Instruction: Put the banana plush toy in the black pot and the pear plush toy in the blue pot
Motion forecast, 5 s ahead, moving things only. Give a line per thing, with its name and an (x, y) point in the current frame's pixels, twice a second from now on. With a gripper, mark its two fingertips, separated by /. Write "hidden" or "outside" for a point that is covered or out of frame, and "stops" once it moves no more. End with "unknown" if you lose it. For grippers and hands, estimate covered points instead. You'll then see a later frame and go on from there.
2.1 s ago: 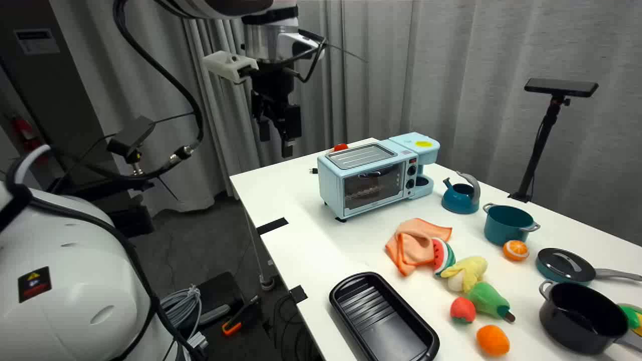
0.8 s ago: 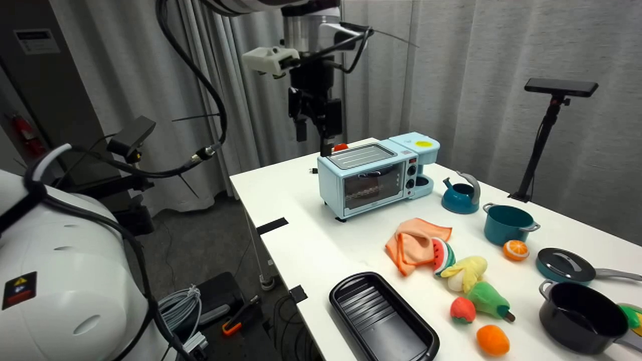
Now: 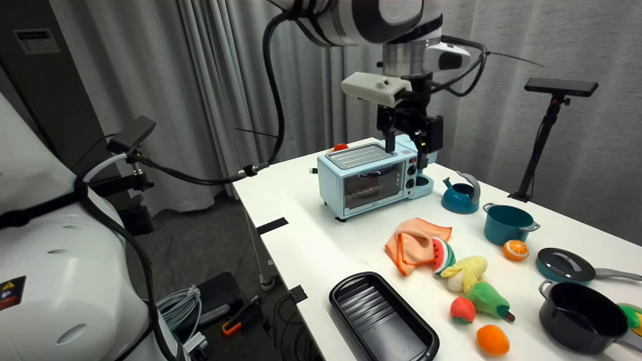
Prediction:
yellow banana plush toy: (464, 273) (464, 273) (464, 273) (464, 273) (464, 273) (464, 273) (464, 273) (463, 272) (462, 272) (490, 252) (520, 238)
gripper: (423, 168)/(394, 153) (449, 186)/(419, 169) (448, 190)/(419, 173) (456, 215)/(430, 196) (481, 245)/(454, 225) (501, 265)/(474, 243) (495, 279)/(469, 257) (480, 285)/(461, 269) (475, 277)/(470, 273) (497, 249)/(492, 246) (534, 242)/(529, 238)

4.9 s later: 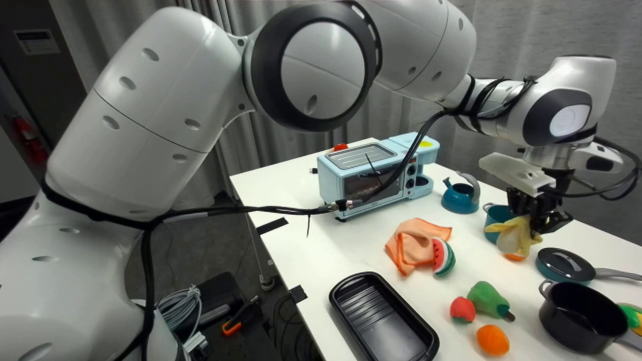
yellow banana plush toy: (515, 236) (556, 252) (597, 269) (595, 293) (589, 307) (578, 306) stops
green pear plush toy: (488, 300) (488, 300) (488, 300) (488, 300) (488, 300) (488, 300) (488, 300) (488, 300) (488, 300) (487, 299) (484, 288)
gripper: (530, 241)/(524, 237) (576, 255)/(571, 251) (621, 275)/(614, 269) outside/(636, 276) outside/(628, 261) (640, 285)/(603, 250) (579, 269)/(547, 239) (533, 279)/(506, 251) (507, 295)/(481, 268) (498, 308)/(473, 282) (485, 300)/(474, 289)

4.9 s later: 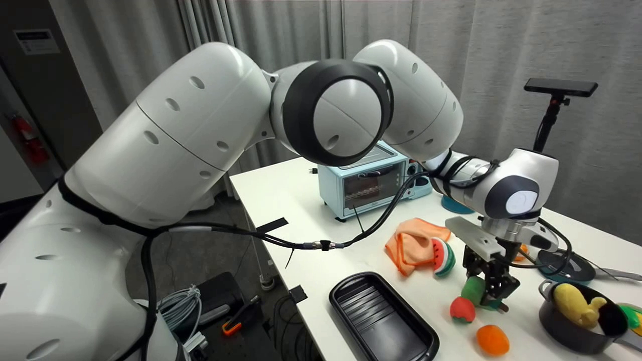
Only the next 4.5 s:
green pear plush toy: (481, 294) (491, 270) (504, 225) (515, 191) (519, 194) (525, 193) (513, 216) (508, 226) stops
gripper: (484, 305)/(470, 290) (491, 279)/(485, 274) (508, 230)/(502, 225) (518, 196)/(512, 191) (521, 199)/(516, 195) (530, 202)/(518, 190) (537, 202)/(515, 182) (530, 208)/(509, 188) (520, 211)/(497, 193) (521, 202)/(497, 184)

